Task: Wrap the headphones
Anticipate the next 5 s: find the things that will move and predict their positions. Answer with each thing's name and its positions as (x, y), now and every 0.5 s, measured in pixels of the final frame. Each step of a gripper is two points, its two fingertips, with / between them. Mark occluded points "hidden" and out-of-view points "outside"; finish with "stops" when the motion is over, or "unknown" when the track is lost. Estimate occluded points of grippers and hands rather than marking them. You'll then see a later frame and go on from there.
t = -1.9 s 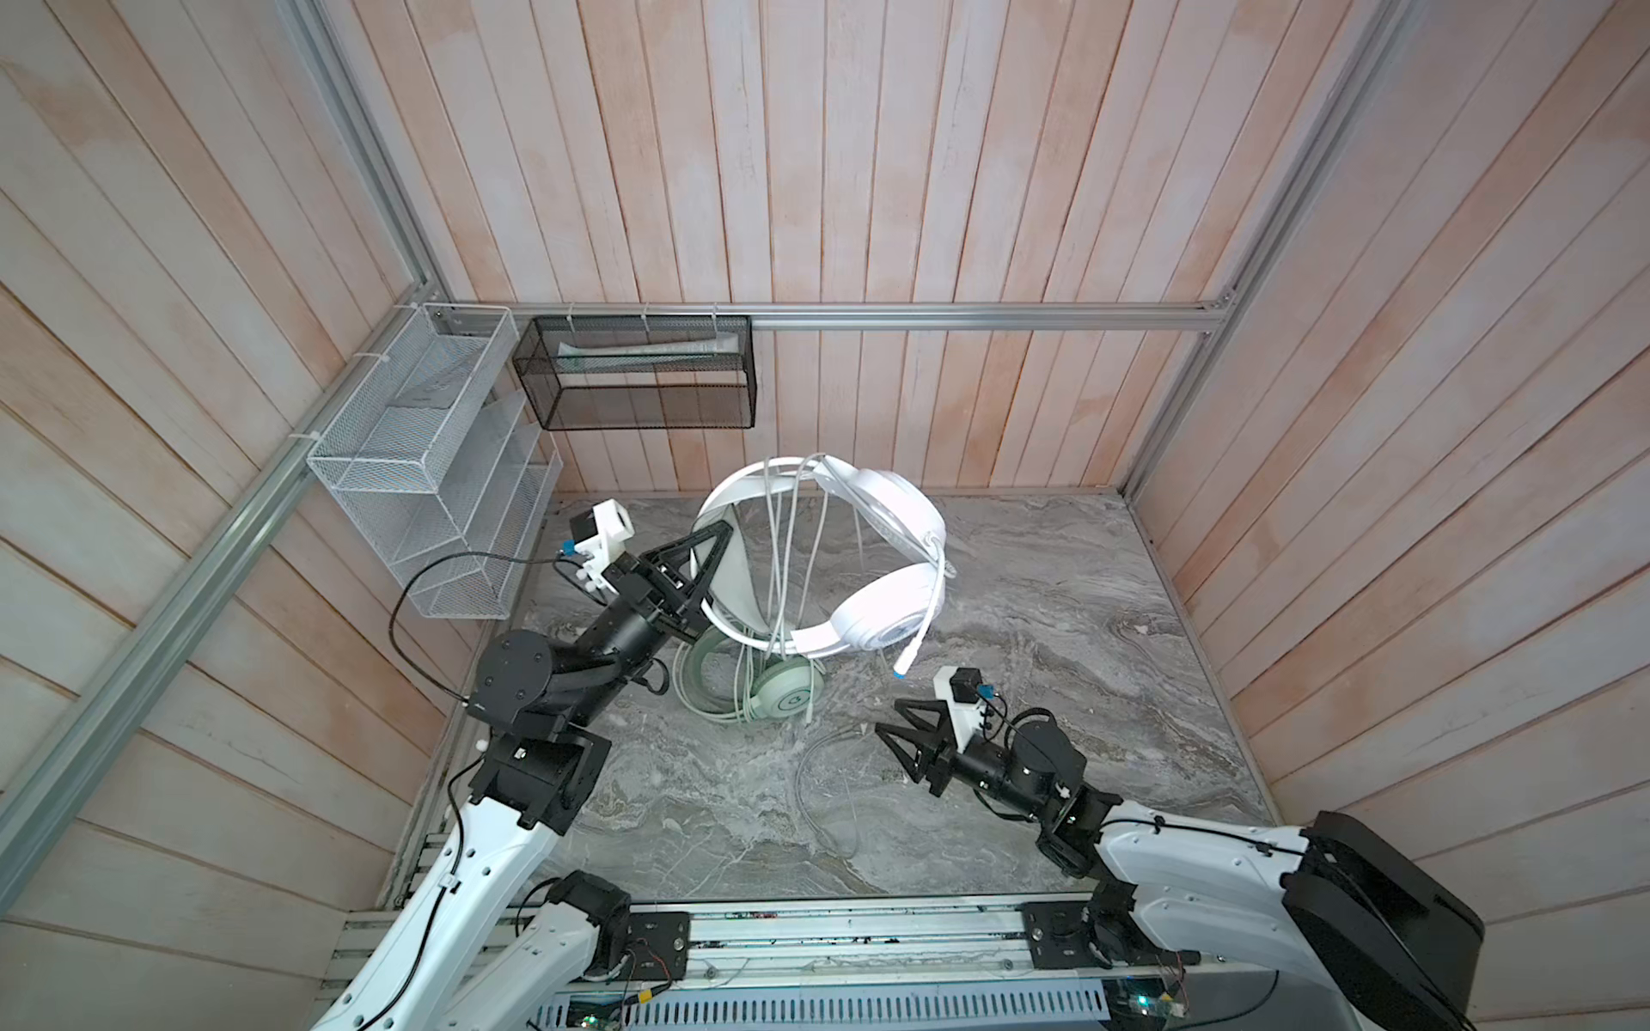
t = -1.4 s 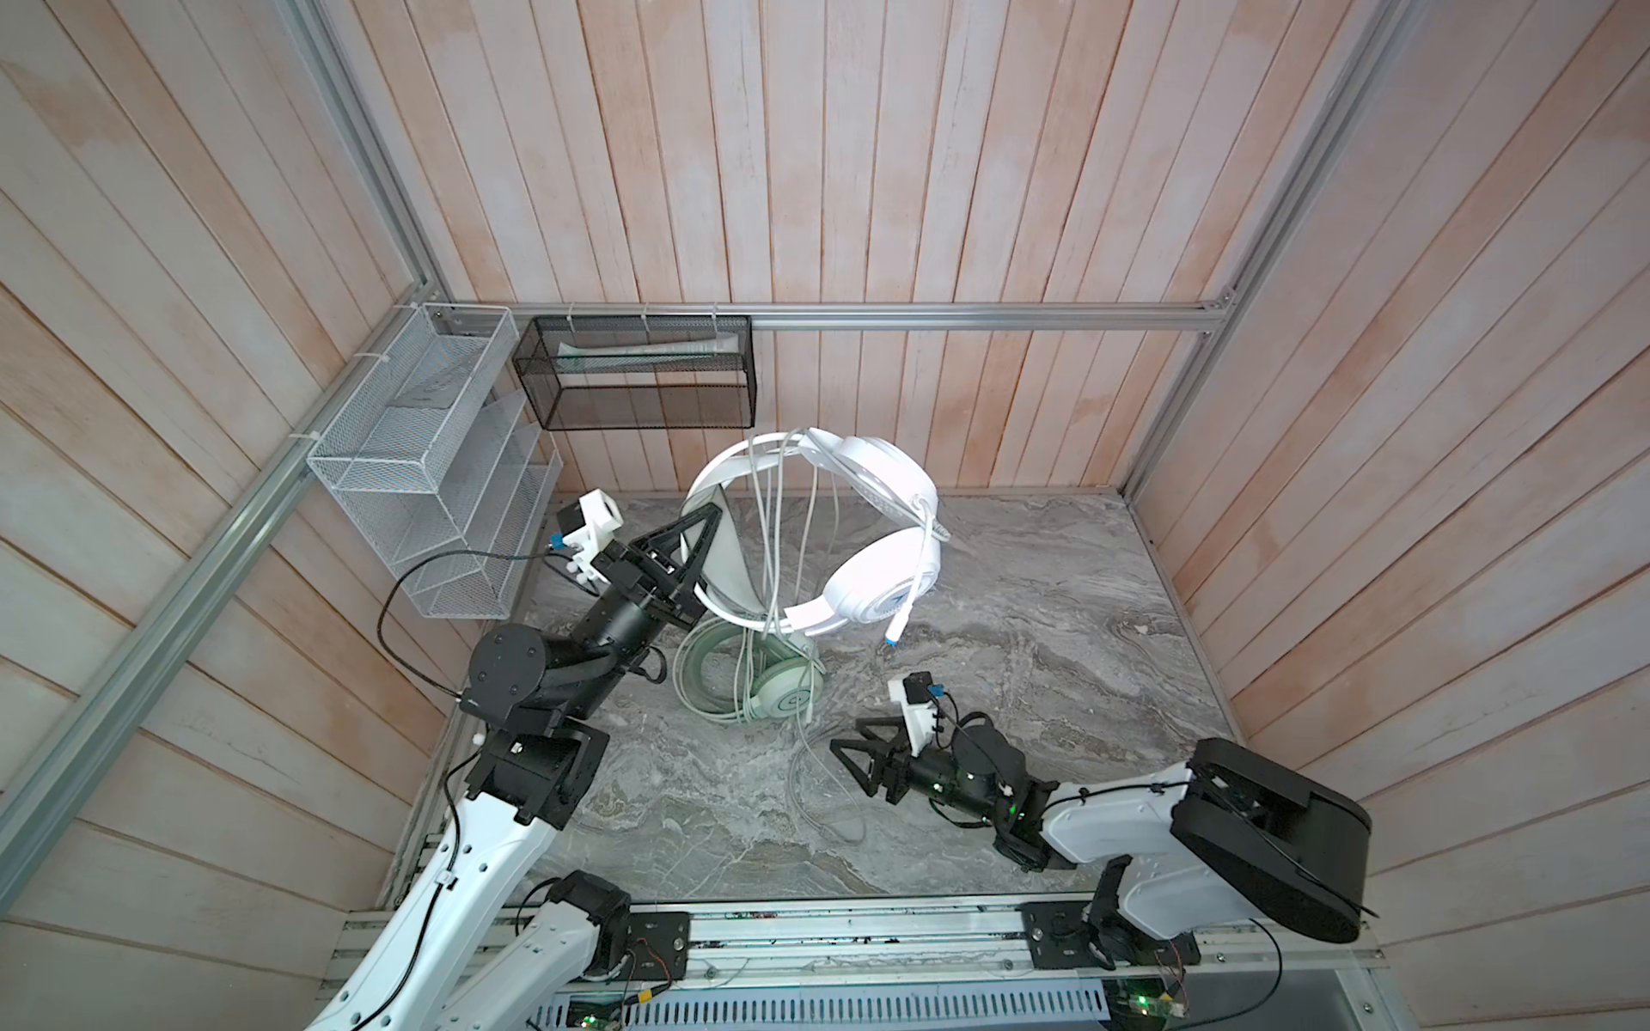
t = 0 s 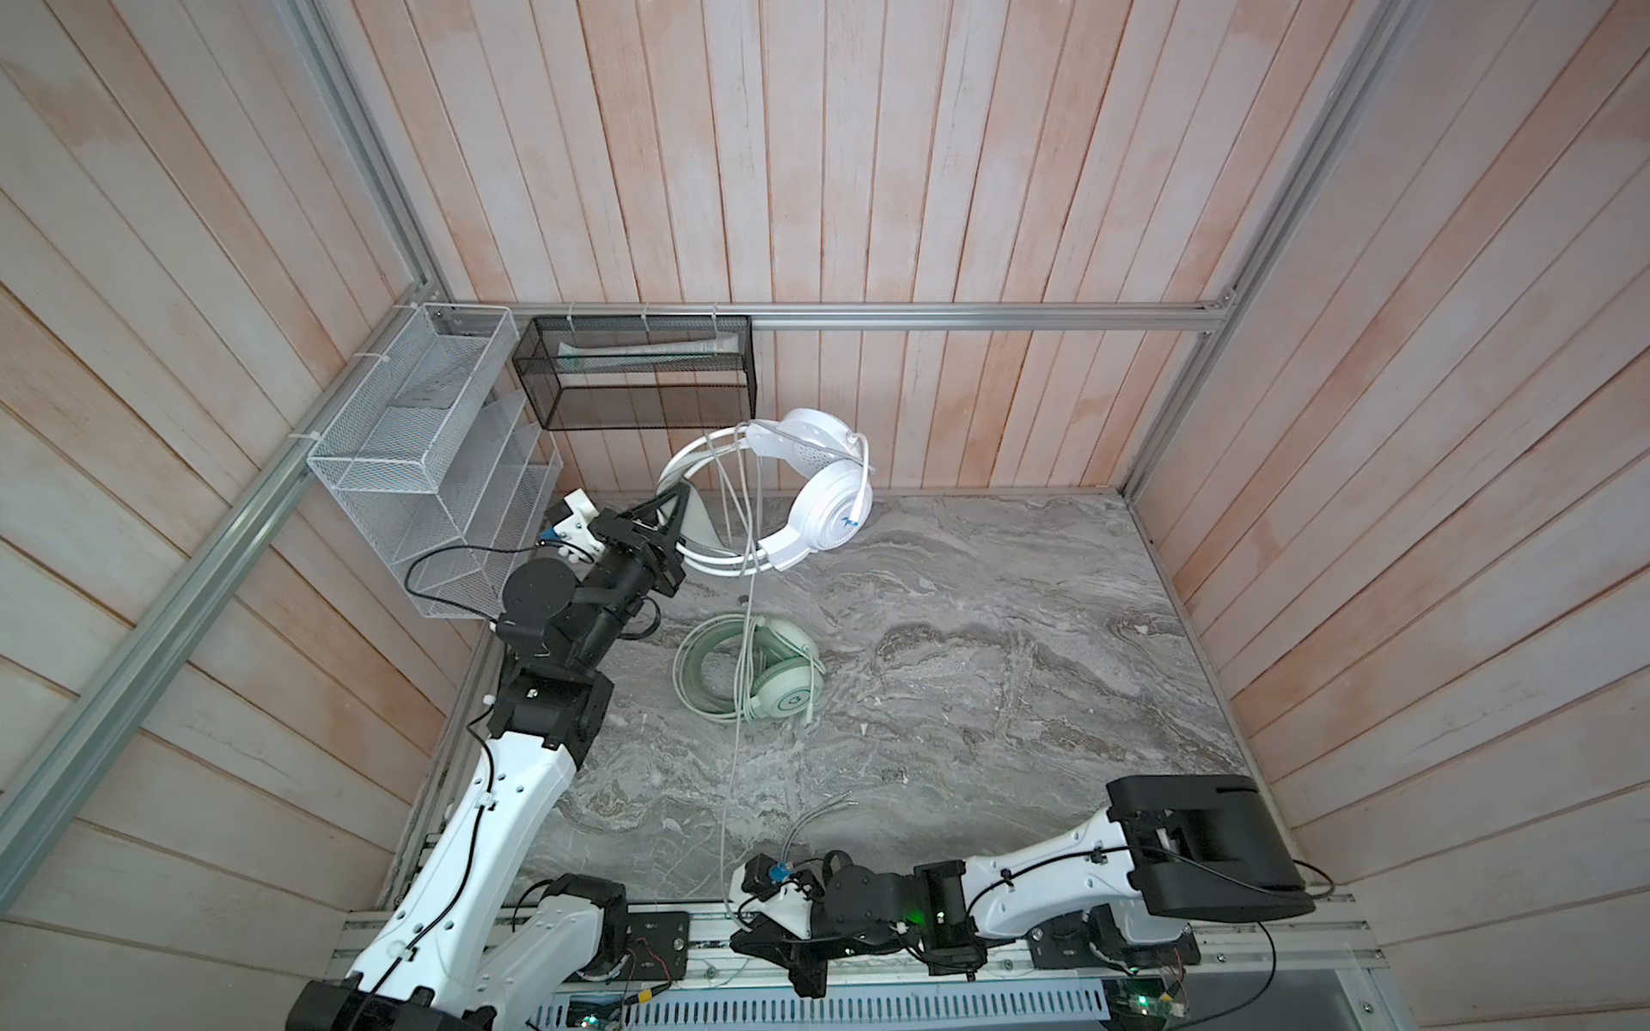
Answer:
white headphones: (766, 495) (750, 544) (774, 619) (794, 673) (811, 721) (817, 736) (820, 728) (822, 707) (824, 682) (826, 656) (828, 615)
left gripper: (688, 485)/(681, 497) (688, 518)/(681, 528) (727, 583)/(722, 595) (751, 627)/(743, 637) (770, 666)/(760, 673) (767, 677)/(757, 685) (763, 666)/(752, 674) (758, 642)/(747, 652) (755, 617)/(745, 627) (750, 590)/(741, 601) (740, 551)/(732, 563)
right gripper: (730, 943)/(735, 936) (717, 979)/(722, 972) (825, 830)/(830, 822) (885, 694)/(890, 688) (936, 572)/(941, 567) (942, 528)/(947, 523) (902, 559)/(907, 554) (873, 592)/(878, 587) (864, 611)/(870, 604) (865, 633)/(874, 624) (872, 668)/(889, 650)

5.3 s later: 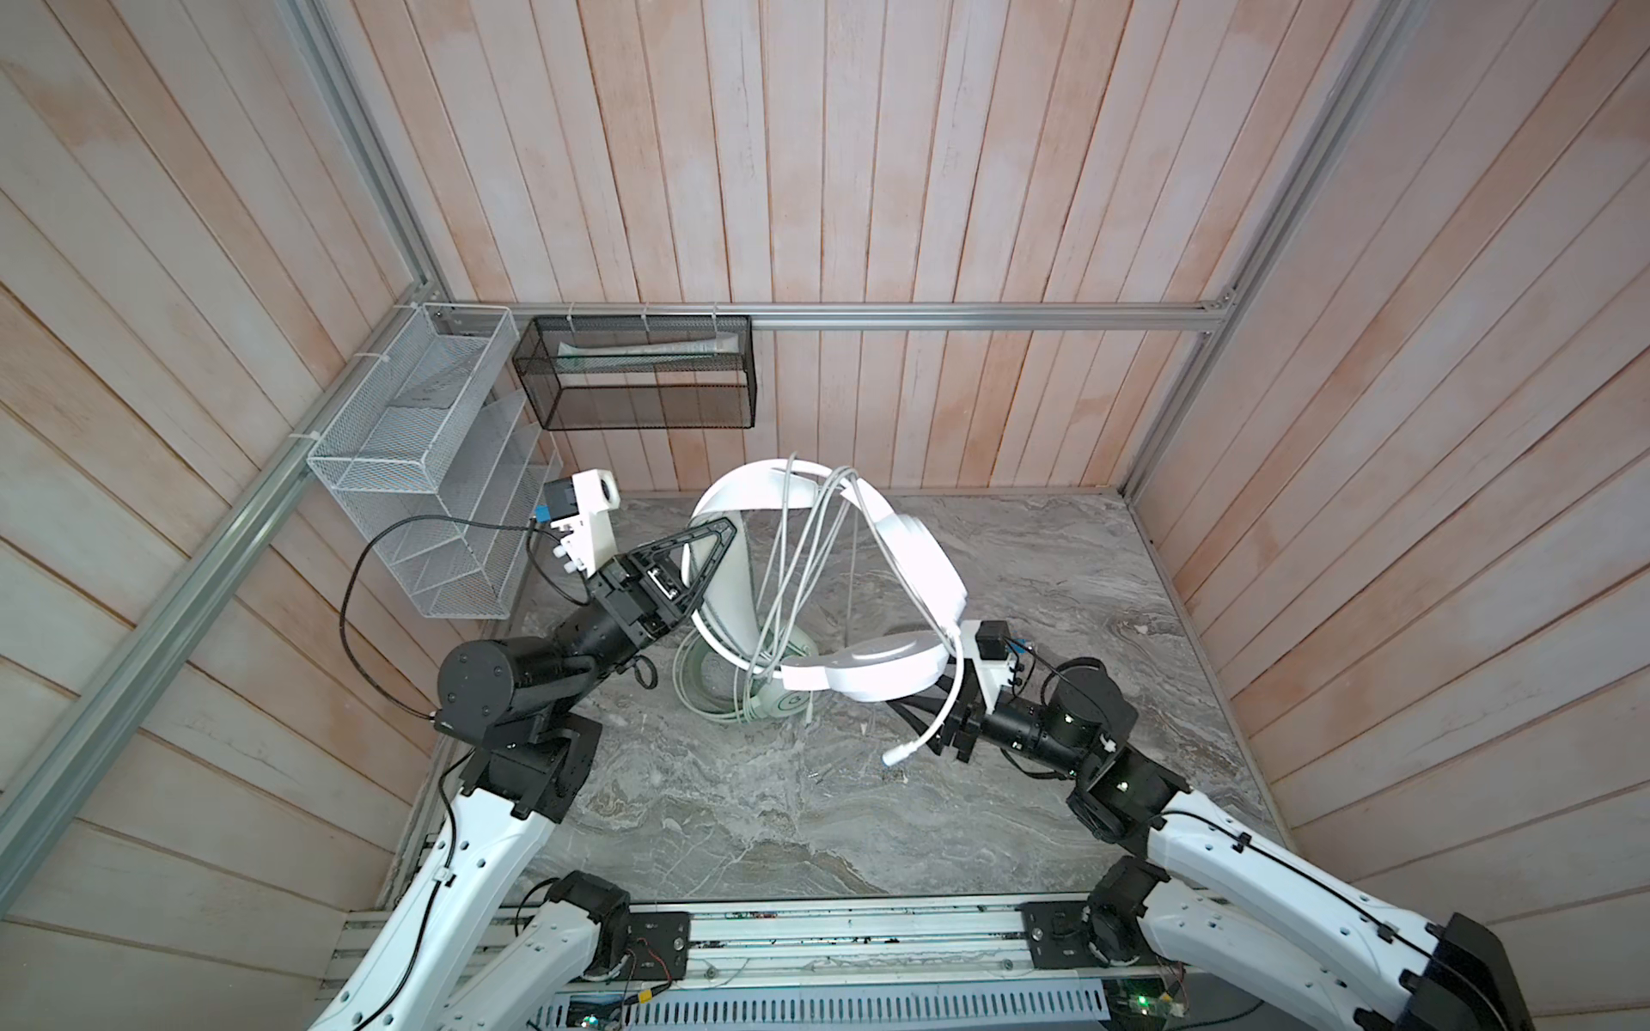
white headphones: (828, 583) (830, 549) (830, 541) (830, 539) (828, 541) (828, 543) (826, 544) (824, 539) (815, 522) (806, 535) (808, 581)
left gripper: (732, 523)/(725, 536) (744, 497)/(737, 510) (745, 490)/(737, 503) (743, 487)/(736, 500) (739, 487)/(731, 500) (735, 489)/(728, 502) (735, 492)/(727, 505) (731, 489)/(724, 502) (726, 481)/(718, 494) (734, 498)/(726, 511) (754, 541)/(747, 552)
right gripper: (876, 693)/(900, 665) (891, 732)/(924, 692) (883, 721)/(920, 693) (864, 705)/(901, 686) (831, 692)/(867, 677) (822, 677)/(853, 668) (832, 671)/(843, 667) (792, 691)/(797, 688) (739, 750)/(744, 745) (713, 807)/(718, 802) (768, 758)/(773, 753)

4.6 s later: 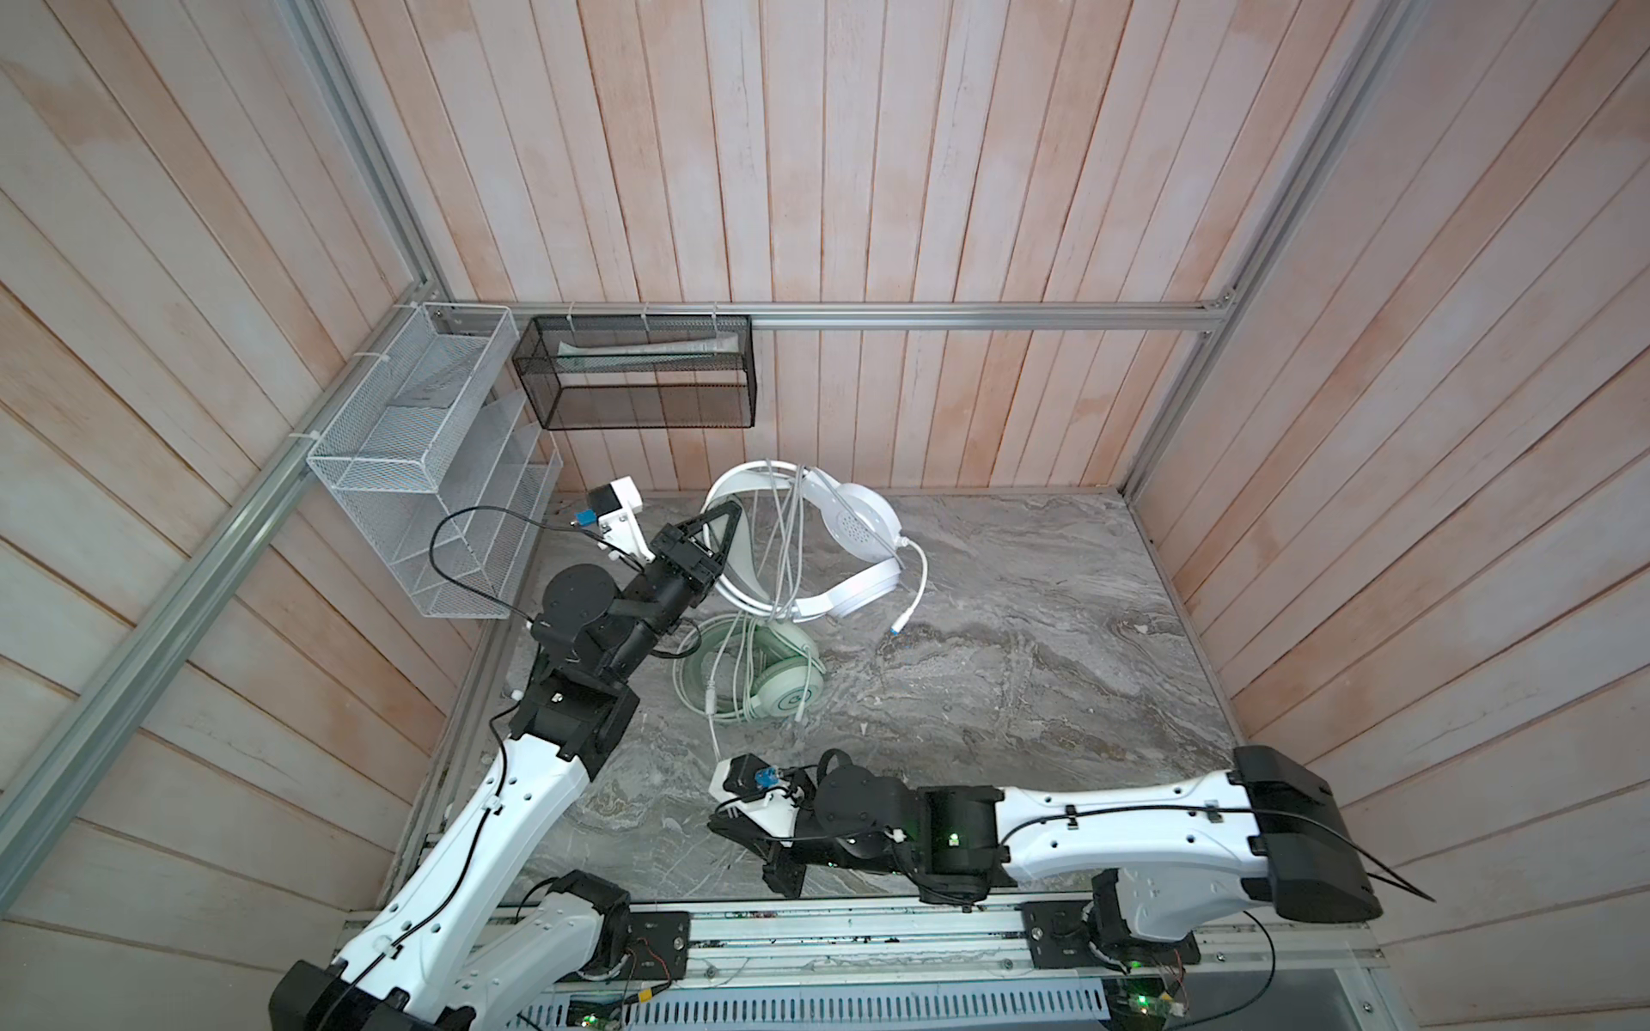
white headphones: (804, 541) (809, 595) (808, 604) (804, 611) (801, 618) (808, 625) (824, 635) (835, 650) (835, 661) (836, 673) (838, 696)
left gripper: (737, 505)/(730, 518) (760, 554)/(753, 564) (760, 563)/(752, 573) (751, 571)/(744, 581) (743, 579)/(735, 590) (748, 586)/(740, 597) (764, 592)/(756, 603) (781, 598)/(773, 609) (788, 610)/(780, 620) (788, 626)/(780, 636) (797, 645)/(787, 655)
right gripper: (709, 822)/(714, 817) (789, 735)/(794, 729) (808, 745)/(813, 739) (811, 763)/(816, 758) (814, 781)/(819, 776) (824, 772)/(829, 767) (844, 731)/(849, 726) (869, 674)/(874, 669) (883, 628)/(888, 623) (887, 600)/(892, 595) (887, 613)/(892, 608)

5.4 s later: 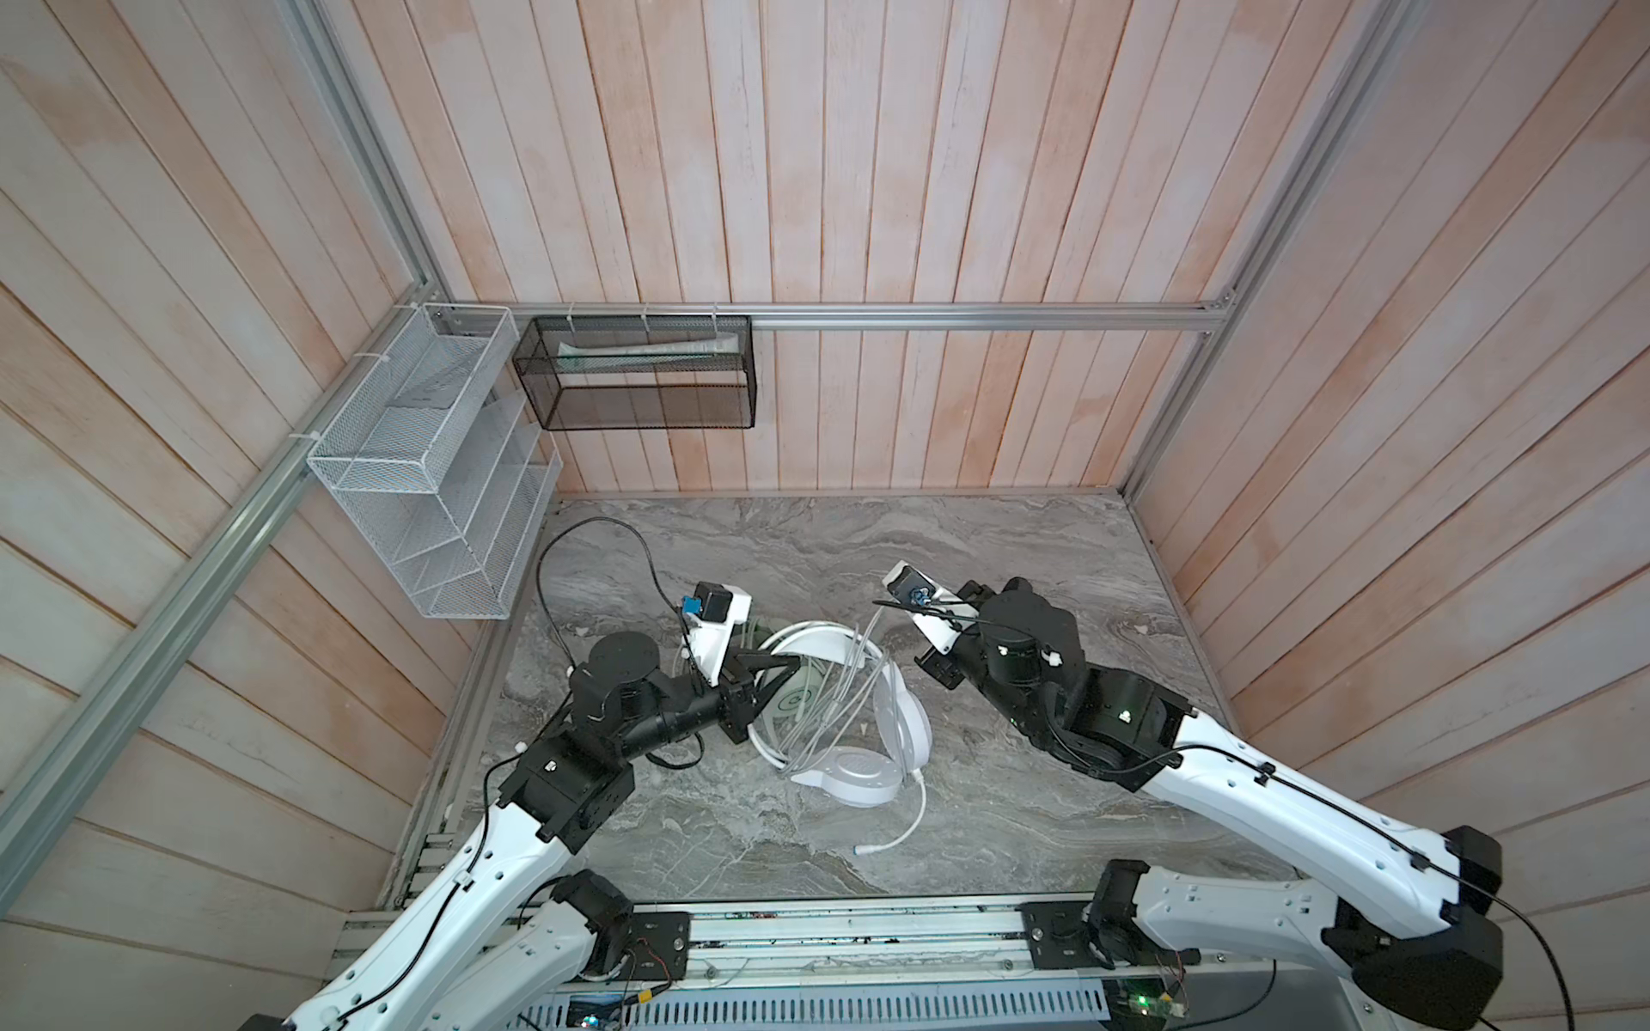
white headphones: (841, 717) (835, 719) (830, 699) (835, 696) (841, 704) (853, 724) (857, 727) stops
right gripper: (884, 608)/(890, 603) (887, 619)/(892, 613) (900, 639)/(905, 634) (910, 631)/(915, 626) (907, 598)/(913, 593) (876, 585)/(882, 580) (880, 587)/(885, 582) (889, 596)/(895, 591) (898, 604)/(903, 598) (910, 611)/(916, 606) (913, 620)/(921, 614)

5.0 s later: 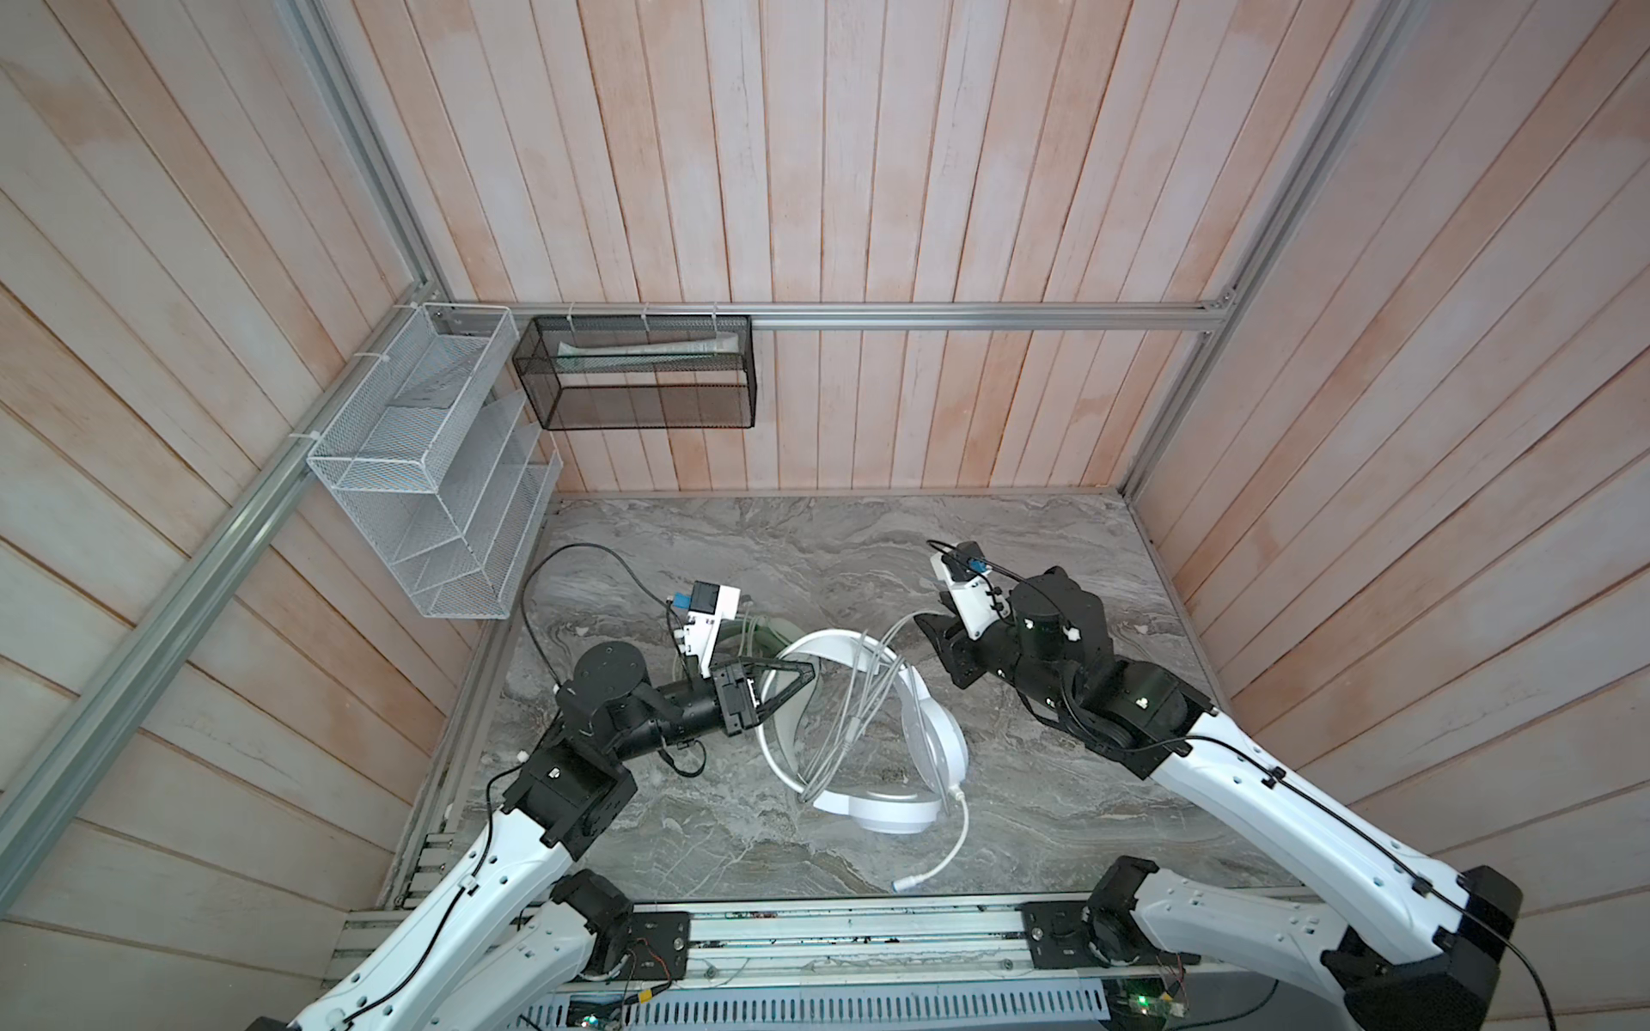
white headphones: (864, 735) (856, 722) (853, 714) (850, 703) (855, 701) (858, 701) (848, 686) (853, 650) (879, 648) (903, 646) (921, 645)
left gripper: (815, 668)/(804, 675) (807, 657)/(797, 665) (804, 650)/(794, 657) (803, 640)/(793, 647) (806, 637)/(796, 644) (809, 637)/(799, 644) (799, 626)/(789, 634) (807, 598)/(797, 606) (838, 602)/(830, 611) (866, 604)/(858, 615) (885, 607)/(877, 617)
right gripper: (913, 619)/(920, 613) (915, 634)/(923, 629) (925, 639)/(936, 639) (960, 624)/(976, 638) (952, 645)/(972, 655) (941, 678)/(964, 683) (985, 662)/(1006, 673) stops

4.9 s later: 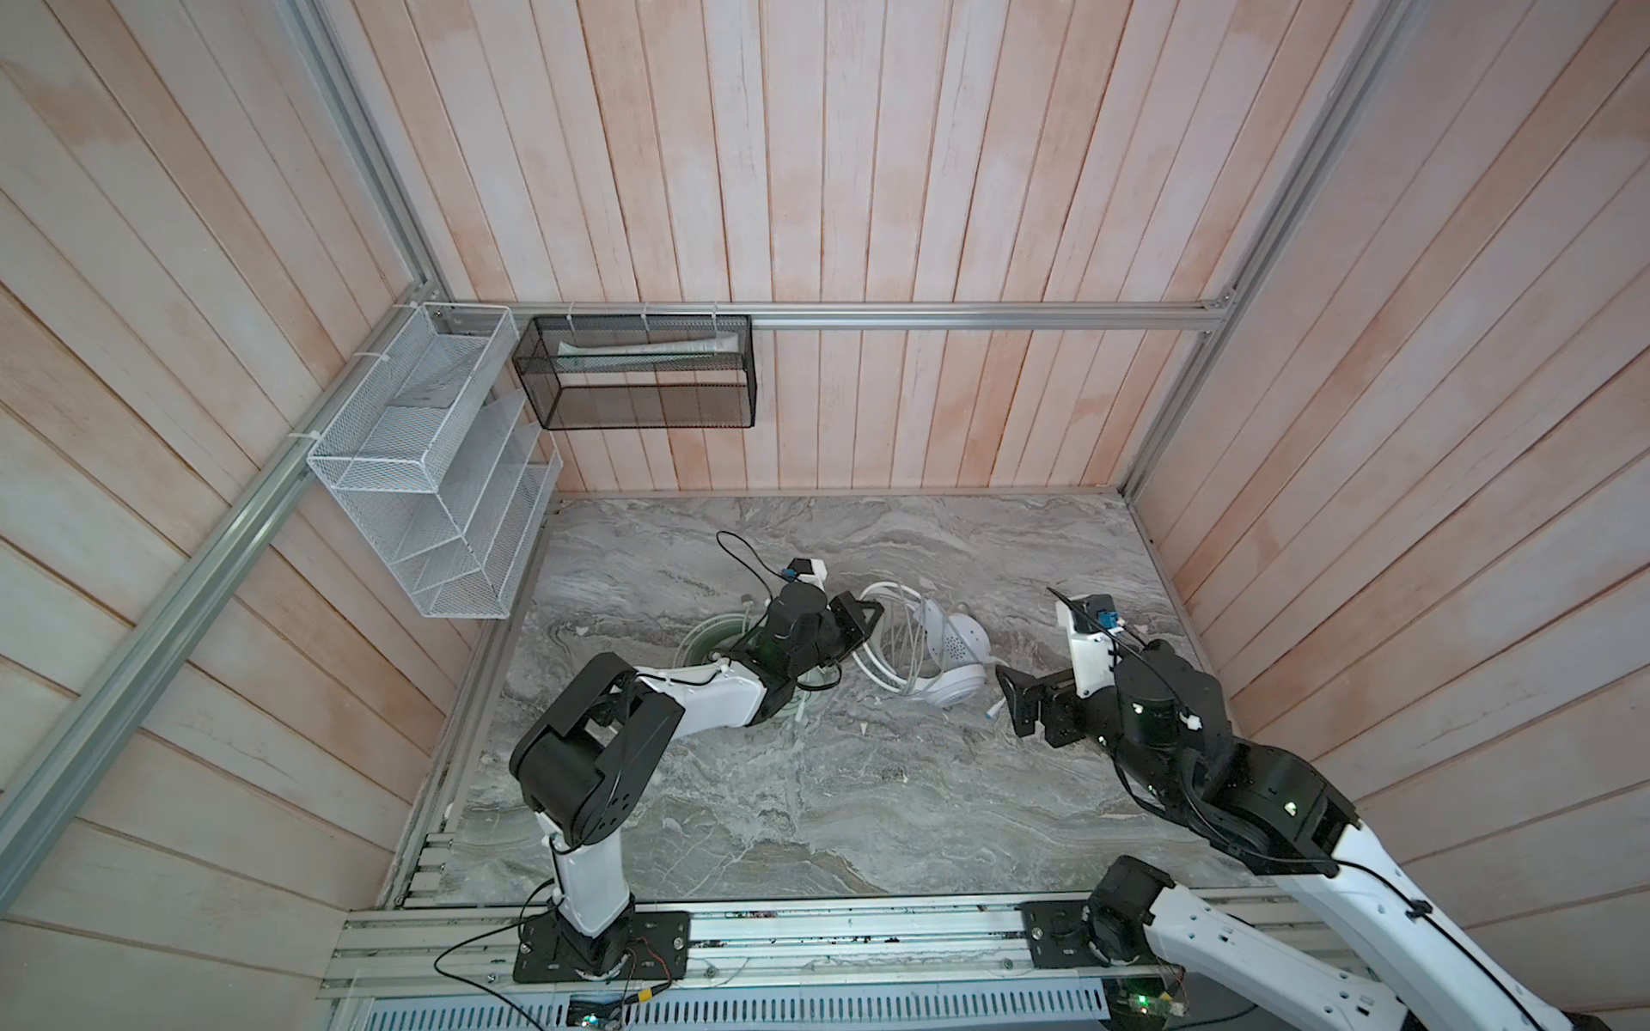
left gripper: (884, 606)/(876, 616) (887, 611)/(879, 621) (892, 603)/(882, 626) (904, 601)/(889, 625) (918, 595)/(900, 621) (916, 609)/(894, 630) (913, 618)/(892, 636) (910, 619)/(890, 637) (908, 621)/(887, 639) (898, 612)/(879, 636) (890, 598)/(879, 631)
right gripper: (995, 665)/(1016, 678) (993, 668)/(1013, 680) (993, 668)/(1013, 680) (993, 669)/(1013, 680) (987, 670)/(1008, 680) (938, 695)/(961, 702) (895, 690)/(920, 691) (875, 688)/(901, 691) (869, 688)/(893, 688) (864, 675)/(887, 675) (866, 665)/(887, 665)

